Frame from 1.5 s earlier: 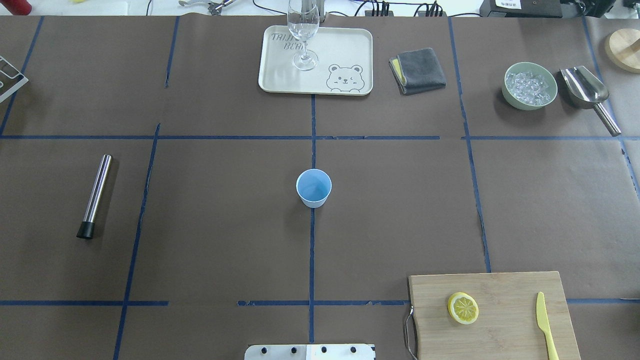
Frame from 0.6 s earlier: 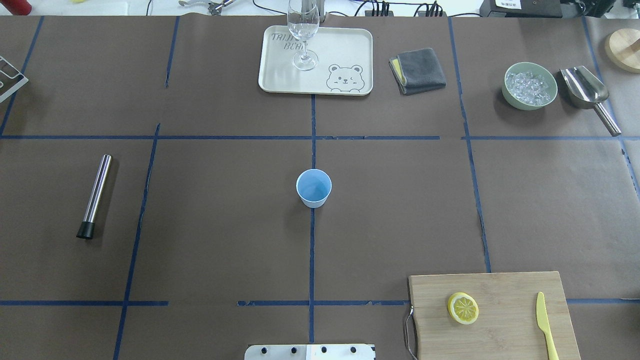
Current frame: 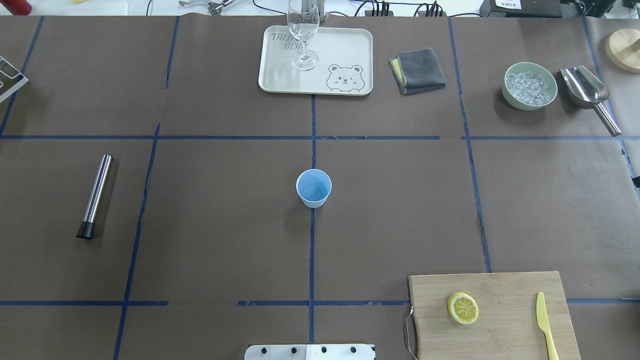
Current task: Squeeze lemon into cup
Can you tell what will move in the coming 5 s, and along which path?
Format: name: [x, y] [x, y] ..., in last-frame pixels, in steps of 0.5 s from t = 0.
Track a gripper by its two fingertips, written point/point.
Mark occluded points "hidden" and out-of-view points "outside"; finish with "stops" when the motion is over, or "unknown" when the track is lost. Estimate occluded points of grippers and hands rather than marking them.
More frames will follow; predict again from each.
robot's right gripper: [636, 183]/outside [563, 204]/[592, 200] [490, 252]/[523, 252] [460, 300]/[500, 299] [447, 315]/[488, 314] [440, 319]/[482, 319] [441, 315]/[483, 315] [444, 307]/[484, 309] [445, 307]/[478, 308] [446, 304]/[472, 305] [450, 296]/[471, 297]

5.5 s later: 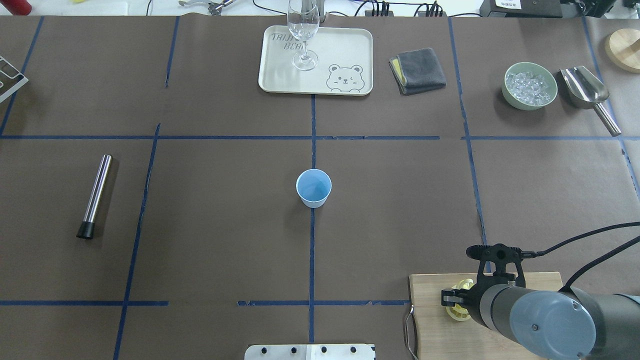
lemon slice: [465, 294] [466, 291] [459, 282] [452, 272] hidden hidden hidden hidden hidden hidden [314, 191]
robot's left gripper: outside outside outside outside outside outside outside outside outside outside outside/[26, 161]
robot's right gripper: [453, 293]/[468, 295] [454, 291]/[466, 292] [453, 287]/[466, 288] [433, 274]/[446, 276] [368, 235]/[382, 238] [314, 186]/[328, 191] [299, 178]/[313, 185] [299, 176]/[316, 184] [298, 175]/[321, 186] [303, 170]/[330, 183] [372, 160]/[412, 176]

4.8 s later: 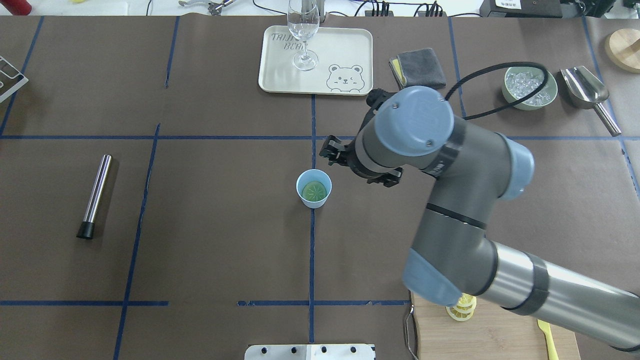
steel muddler with black tip: [95, 197] [95, 197] [95, 197] [95, 197] [95, 196] [113, 186] [172, 173] [240, 163] [298, 155] [315, 142] [310, 150]
robot's left gripper: outside [36, 157]/[71, 164] [75, 161]/[108, 168] [88, 174]/[117, 181] [98, 178]/[116, 182] [118, 169]/[128, 172] [179, 151]/[189, 155] [258, 142]/[268, 148] [310, 129]/[321, 137] [324, 110]/[336, 117] [306, 129]/[319, 135]
robot's right gripper: [335, 162]/[370, 178] [424, 158]/[466, 169] [467, 163]/[510, 171] [470, 165]/[513, 172] [470, 165]/[513, 172] [470, 165]/[513, 172] [475, 167]/[518, 175] [491, 176]/[533, 181] [497, 177]/[539, 182] stops

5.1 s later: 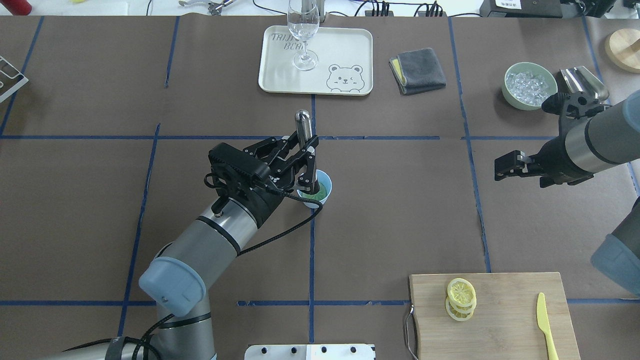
steel muddler with black tip: [308, 152] [311, 156] [313, 160] [316, 164] [316, 166] [281, 139] [246, 111] [202, 97] [145, 109] [95, 143] [82, 168]
robot's left gripper: [305, 131]/[318, 136] [306, 135]/[319, 141] [310, 143]/[322, 148] [311, 154]/[323, 159] [317, 151]/[329, 156] [317, 107]/[331, 114] [269, 77]/[282, 85] [197, 75]/[210, 81] [149, 86]/[161, 91] [90, 122]/[103, 125] [81, 151]/[93, 153]

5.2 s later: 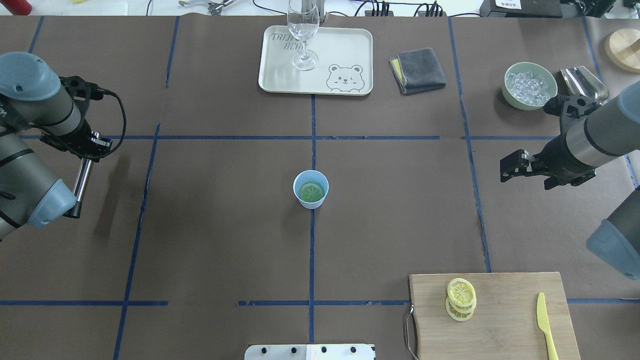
steel muddler with black tip: [82, 176] [75, 184] [68, 192] [64, 197] stops
robot's left gripper: [85, 156]/[97, 158] [76, 166]/[88, 168] [68, 175]/[80, 176] [66, 178]/[78, 180] [66, 179]/[79, 180] [62, 174]/[85, 177] [26, 136]/[69, 142] outside outside outside outside
robot's right gripper: [503, 179]/[544, 186] [503, 178]/[544, 185] [503, 178]/[543, 185] [502, 178]/[543, 185] [502, 178]/[543, 185] [503, 177]/[543, 184] [504, 175]/[545, 182] [511, 169]/[552, 176] [563, 149]/[602, 150] outside outside

